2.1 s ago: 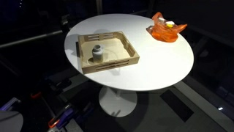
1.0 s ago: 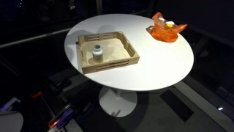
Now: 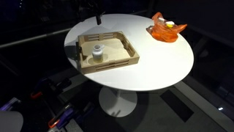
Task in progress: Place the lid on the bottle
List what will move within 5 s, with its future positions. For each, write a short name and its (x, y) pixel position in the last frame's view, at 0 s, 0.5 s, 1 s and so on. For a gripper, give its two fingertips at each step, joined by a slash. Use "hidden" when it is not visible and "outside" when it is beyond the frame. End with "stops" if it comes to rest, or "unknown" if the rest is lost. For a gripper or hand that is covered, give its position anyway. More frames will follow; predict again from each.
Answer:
white bottle lid: (101, 47) (101, 47) (101, 47) (101, 47) (101, 47) (101, 47) (101, 47) (101, 47) (102, 47) (103, 47) (105, 43)
gripper: (99, 26)/(84, 23) (101, 29)/(86, 25) (101, 34)/(87, 29) (106, 41)/(93, 37) (108, 44)/(96, 40) (108, 47)/(97, 42) (108, 47)/(97, 43) (108, 48)/(97, 45) (108, 49)/(98, 46) (106, 48)/(101, 46) (109, 45)/(103, 44)

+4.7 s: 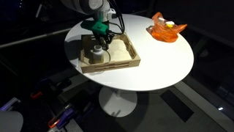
white bottle lid: (104, 47) (106, 41) (107, 36) (104, 39) (100, 42) (97, 45) (97, 46) stops
gripper: (107, 48)/(101, 46) (110, 43)/(105, 41) (111, 37)/(105, 35) (109, 37)/(103, 35) (105, 43)/(98, 41) (101, 47)/(95, 44) (100, 49)/(94, 47) (101, 48)/(95, 45) stops

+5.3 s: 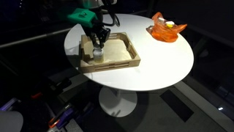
gripper: (102, 48)/(95, 45) (102, 49)/(95, 46) (102, 48)/(95, 46) (101, 49)/(95, 46) (101, 49)/(95, 46) (100, 50)/(94, 47) (100, 50)/(94, 47) (101, 50)/(94, 47) (101, 49)/(95, 46) (101, 51)/(93, 47) (103, 50)/(90, 44)

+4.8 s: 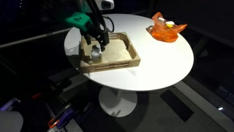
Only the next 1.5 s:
gripper: (102, 51)/(90, 45) (101, 49)/(88, 42) (100, 43)/(86, 36) (101, 28)/(85, 21)

